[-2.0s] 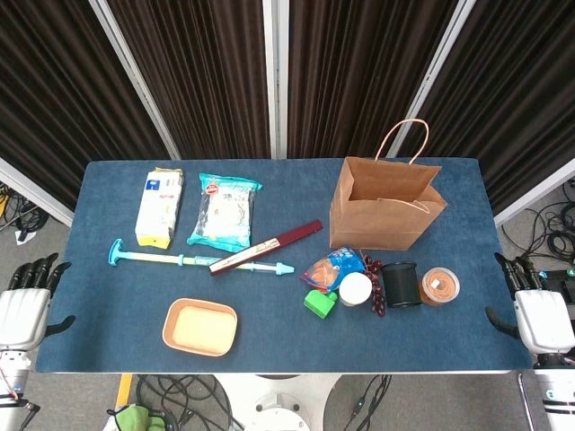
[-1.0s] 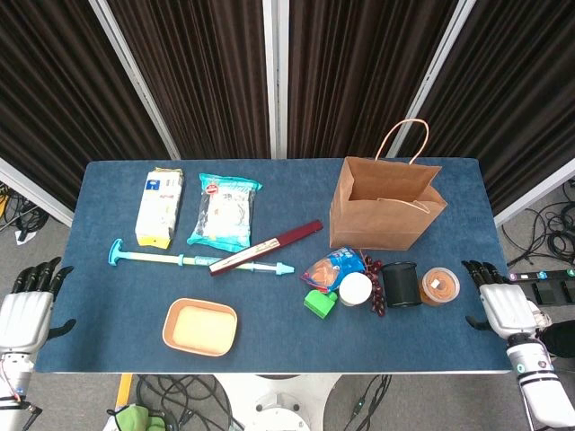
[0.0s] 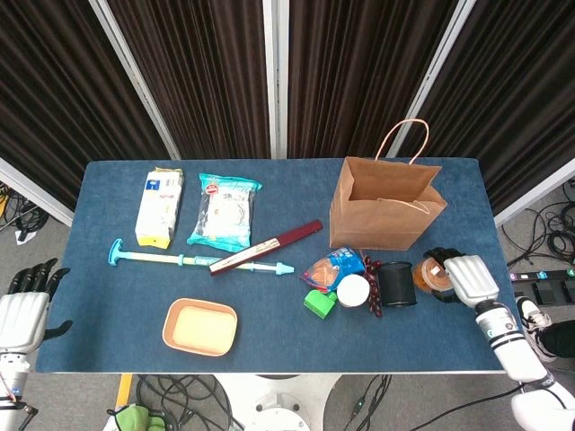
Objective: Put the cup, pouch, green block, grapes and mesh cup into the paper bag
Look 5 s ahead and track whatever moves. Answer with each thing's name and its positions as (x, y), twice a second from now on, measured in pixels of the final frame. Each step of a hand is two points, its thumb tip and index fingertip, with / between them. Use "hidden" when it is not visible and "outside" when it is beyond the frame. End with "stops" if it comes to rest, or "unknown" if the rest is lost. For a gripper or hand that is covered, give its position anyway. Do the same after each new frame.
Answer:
clear tub with orange contents: (433, 275) (441, 216) (417, 180) hidden hidden hidden hidden hidden hidden hidden hidden
white paper cup: (353, 290) (353, 290) (353, 290) (353, 290) (353, 290) (353, 290) (353, 290) (353, 291) (354, 278) (356, 245) (393, 185)
right robot hand: (433, 291)/(424, 254) (440, 236)/(436, 192) (419, 199)/(418, 152) (408, 198)/(398, 142) (395, 224)/(387, 162) (377, 306)/(348, 252) (368, 314)/(329, 270) (363, 306)/(332, 272) (362, 294)/(336, 265) (363, 265)/(342, 233) (392, 203)/(394, 164)

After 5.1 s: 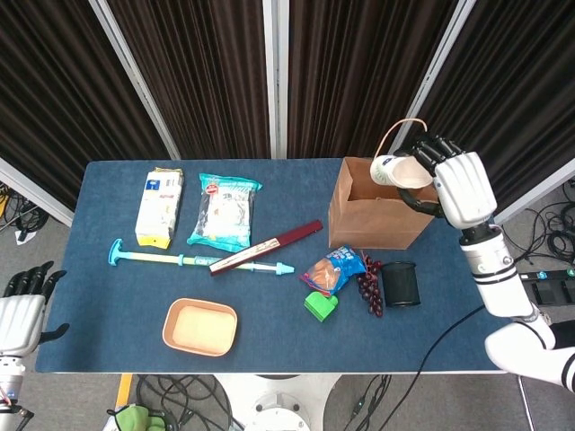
white paper cup: (402, 171) (391, 180) hidden hidden hidden hidden hidden hidden hidden hidden hidden
blue snack pouch: (332, 270) (332, 270) (332, 270) (332, 270) (332, 270) (331, 270) (325, 256) (338, 212) (373, 178) hidden hidden
right robot hand: (399, 189)/(406, 149) (402, 202)/(389, 143) (378, 217)/(373, 149) (354, 292)/(322, 242) (350, 296)/(314, 255) (344, 289)/(313, 256) (341, 273)/(315, 244) (357, 235)/(335, 198) (385, 201)/(372, 159) (373, 211)/(362, 160) (349, 231)/(342, 161)

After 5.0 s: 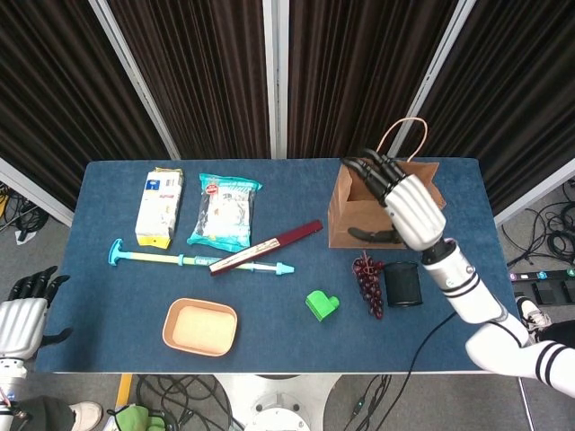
green block: (322, 305) (322, 305) (322, 305) (322, 305) (316, 295) (338, 221) (389, 177) (380, 188) (357, 204) stops
left robot hand: (72, 330)/(69, 277) (72, 331)/(68, 277) (70, 332)/(67, 279) (69, 334)/(66, 281) (68, 335)/(65, 282) (71, 330)/(68, 277) (79, 321)/(78, 269) (86, 320)/(87, 268) (84, 322)/(84, 270) stops
right robot hand: (349, 231)/(342, 161) (348, 311)/(309, 266) (349, 326)/(304, 287) (337, 321)/(297, 286) (325, 307)/(300, 281) (347, 243)/(329, 203) (388, 198)/(390, 153) (393, 195)/(394, 142) (382, 217)/(382, 157) (363, 276)/(344, 236) (364, 293)/(337, 260)

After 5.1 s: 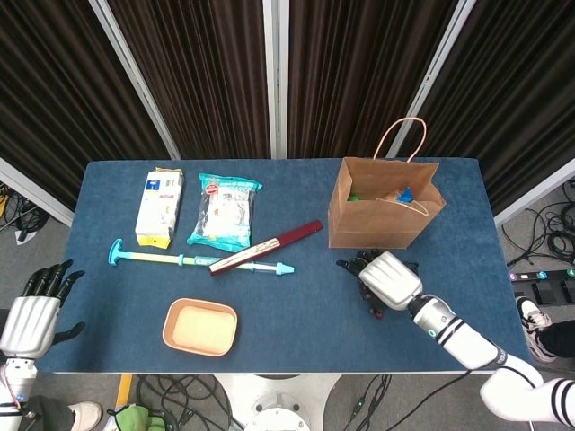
dark red grapes: (370, 285) (370, 285) (369, 286) (364, 288) (351, 282) (368, 242) (404, 182) (397, 168) (377, 205) stops
black mesh cup: (402, 284) (402, 284) (403, 286) (410, 290) stops
right robot hand: (365, 295)/(337, 262) (367, 297)/(344, 264) (367, 296)/(349, 266) (365, 292)/(351, 271) (356, 286)/(338, 264) (374, 250)/(358, 221) (411, 193)/(401, 158) (402, 188)/(395, 144) (382, 190)/(392, 117) (362, 267)/(351, 209) (390, 309)/(367, 262)

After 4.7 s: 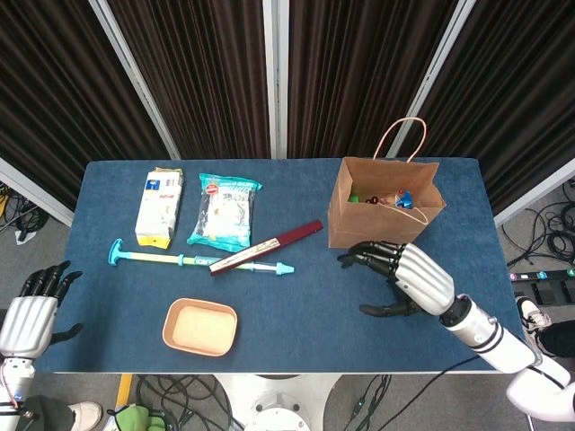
black mesh cup: (411, 291) (411, 291) (411, 291) (410, 291) (410, 295) (408, 304) (411, 307) (407, 297) (398, 278) (380, 218) (419, 171)
right robot hand: (360, 308)/(339, 260) (410, 309)/(385, 264) (418, 302)/(394, 258) (423, 299)/(398, 257) (423, 304)/(397, 262) (421, 320)/(397, 275) (425, 327)/(404, 287) (417, 315)/(410, 289) (409, 298)/(405, 274) (395, 244)/(399, 215) (427, 195)/(433, 167)

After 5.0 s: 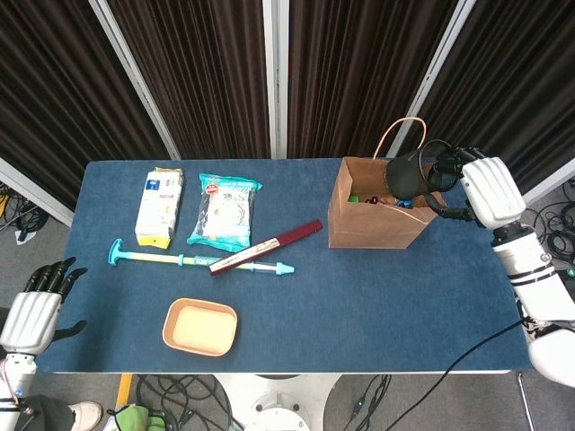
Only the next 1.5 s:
black mesh cup: (419, 171) (413, 193) (406, 191) (406, 191)
right robot hand: (427, 195)/(433, 167) (420, 207)/(426, 163) (422, 215)/(431, 145) (451, 309)/(442, 263)

